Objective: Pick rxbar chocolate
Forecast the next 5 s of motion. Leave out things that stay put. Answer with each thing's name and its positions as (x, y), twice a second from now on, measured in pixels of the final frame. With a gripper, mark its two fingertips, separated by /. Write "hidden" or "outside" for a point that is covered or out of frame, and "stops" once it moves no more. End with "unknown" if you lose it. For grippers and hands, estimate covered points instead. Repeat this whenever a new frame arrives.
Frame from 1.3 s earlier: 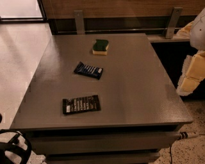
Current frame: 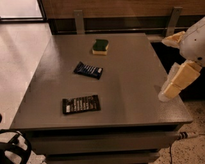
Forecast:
robot gripper: (163, 41)/(161, 98) (141, 49)/(135, 104) (119, 56)/(108, 110) (113, 59)/(102, 111) (104, 67)/(95, 114) (99, 70)/(91, 116) (93, 73)/(86, 120) (88, 76)/(82, 124) (84, 80)/(80, 127) (79, 87)/(77, 123) (75, 98)/(74, 119)

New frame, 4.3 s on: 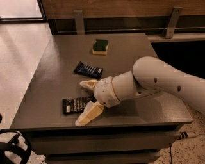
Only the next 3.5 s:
black chocolate RXBAR: (81, 105) (80, 107) (79, 109) (79, 109) (81, 103) (84, 93) (89, 85) (92, 77)
robot gripper: (81, 84)/(78, 124) (76, 94)/(75, 120) (74, 100)/(73, 115) (74, 100)/(72, 115) (76, 94)/(75, 109) (78, 84)/(78, 99) (84, 76)/(83, 91) (86, 68)/(86, 84)

